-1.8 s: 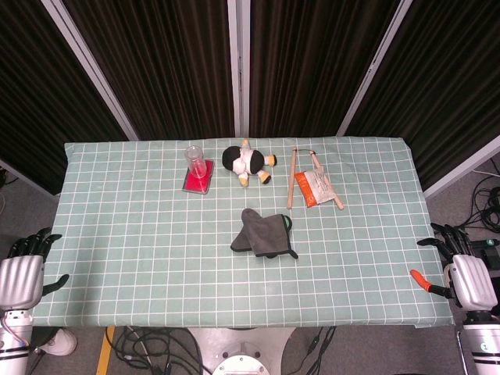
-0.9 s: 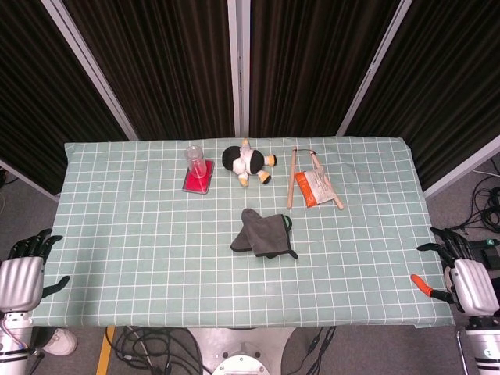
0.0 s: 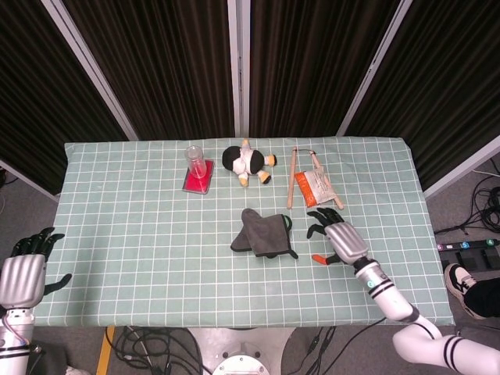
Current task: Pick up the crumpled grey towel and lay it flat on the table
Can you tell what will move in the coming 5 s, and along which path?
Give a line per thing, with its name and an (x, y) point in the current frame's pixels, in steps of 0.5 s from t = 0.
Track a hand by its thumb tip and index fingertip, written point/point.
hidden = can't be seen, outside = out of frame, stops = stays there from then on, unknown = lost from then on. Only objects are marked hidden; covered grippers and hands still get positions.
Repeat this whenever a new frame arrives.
grey and green towel: (263, 235) (263, 235) (261, 234) (258, 233) (257, 234) (257, 233) (256, 232) (259, 226) (259, 217) (241, 212) (230, 203)
left robot hand: (71, 275)/(64, 235) (70, 275)/(63, 235) (69, 276)/(61, 236) (68, 276)/(60, 237) (67, 276)/(59, 237) (67, 277)/(59, 237) (82, 271)/(76, 231) (116, 257)/(113, 220) (153, 244)/(151, 210) (171, 237)/(168, 207) (183, 234)/(179, 206)
right robot hand: (312, 256)/(308, 237) (291, 259)/(287, 234) (284, 253)/(280, 236) (279, 247)/(276, 237) (278, 248)/(275, 241) (278, 246)/(276, 240) (278, 229)/(276, 223) (276, 204)/(273, 198) (268, 184)/(265, 177) (235, 183)/(230, 175) (226, 172)/(220, 163)

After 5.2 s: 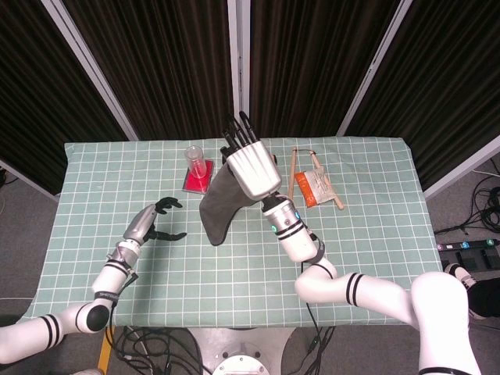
grey and green towel: (229, 197) (241, 198) (230, 211) (225, 215) (226, 214) (226, 221) (224, 222) (223, 222) (224, 221) (225, 218) (230, 208)
left robot hand: (186, 234)/(182, 206) (205, 250)/(209, 217) (220, 243)/(217, 221) (221, 224)/(216, 212) (223, 225)/(218, 209) (210, 238)/(210, 209) (208, 248)/(209, 218) (214, 247)/(212, 226) (213, 241)/(209, 232) (210, 240)/(208, 232) (197, 223)/(197, 215)
right robot hand: (230, 165)/(223, 156) (237, 170)/(232, 159) (223, 187)/(216, 176) (211, 201)/(204, 192) (212, 197)/(207, 189) (218, 195)/(212, 186) (213, 192)/(208, 183) (212, 191)/(207, 183) (215, 193)/(211, 185) (229, 190)/(225, 182) (247, 184)/(244, 175)

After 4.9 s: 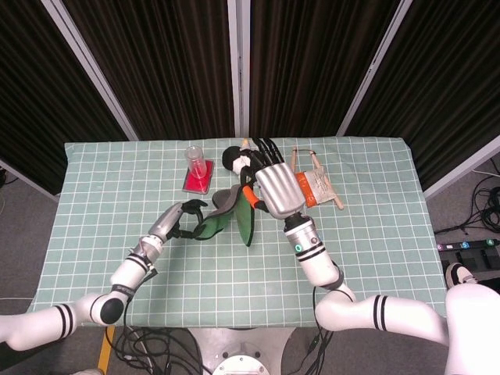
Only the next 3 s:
grey and green towel: (230, 210) (227, 198) (215, 180) (223, 214) (231, 231) (233, 245) (233, 252)
left robot hand: (202, 230)/(202, 223) (180, 195)/(181, 185) (168, 180)/(166, 171) (181, 234)/(179, 226) (189, 266)/(189, 257) (191, 279)/(195, 263) (186, 288)/(201, 250)
right robot hand: (245, 187)/(243, 178) (252, 171)/(250, 162) (249, 174)/(249, 166) (260, 221)/(257, 215) (276, 248)/(273, 242) (271, 267)/(266, 257) (267, 279)/(258, 241)

